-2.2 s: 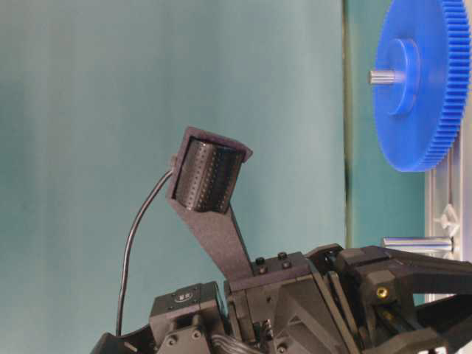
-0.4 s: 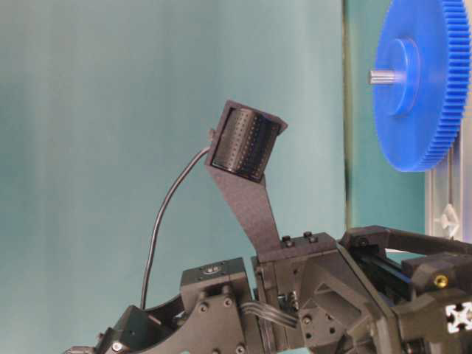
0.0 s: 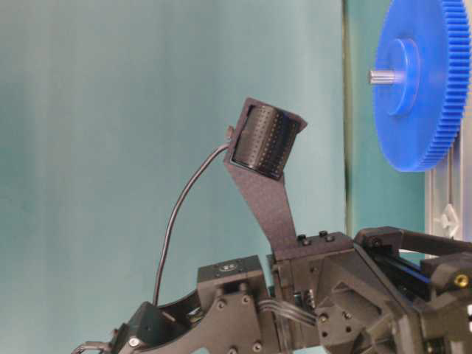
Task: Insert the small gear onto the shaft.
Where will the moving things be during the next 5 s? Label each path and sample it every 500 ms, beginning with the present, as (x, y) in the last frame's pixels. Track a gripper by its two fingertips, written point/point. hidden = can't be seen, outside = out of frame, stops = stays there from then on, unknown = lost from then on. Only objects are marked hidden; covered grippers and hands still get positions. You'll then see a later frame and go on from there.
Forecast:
small blue gear: hidden hidden hidden hidden hidden hidden hidden (465, 269) (442, 252) (387, 245) (352, 250)
black robot gripper: outside outside outside outside outside outside outside (471, 290)/(461, 265) (450, 260)/(433, 244) (380, 248)/(370, 238) (345, 251)/(337, 243)

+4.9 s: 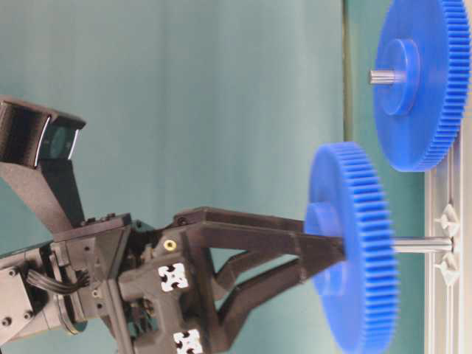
small blue gear: (353, 249) (352, 255) (349, 254) (359, 246) (373, 240) (377, 241) (378, 242) (383, 245) stops
black robot gripper: (344, 249)/(337, 242) (346, 256)/(339, 249) (344, 254)/(338, 248) (356, 245)/(350, 241) (371, 237)/(365, 235) (375, 237)/(368, 236) (376, 237)/(370, 236) (383, 238)/(377, 237) (382, 243)/(375, 241) (382, 248)/(375, 245) (381, 247)/(375, 244)

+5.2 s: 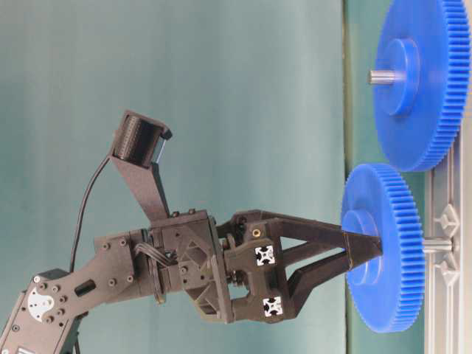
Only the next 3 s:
small blue gear: (383, 248) (383, 248) (384, 247) (407, 247) (431, 246) (436, 246) (436, 246)
black robot gripper: (381, 246)/(375, 244) (381, 248)/(371, 242) (373, 237)/(363, 233) (329, 234)/(316, 227) (286, 231)/(270, 221) (280, 242)/(263, 229) (282, 253)/(266, 239)

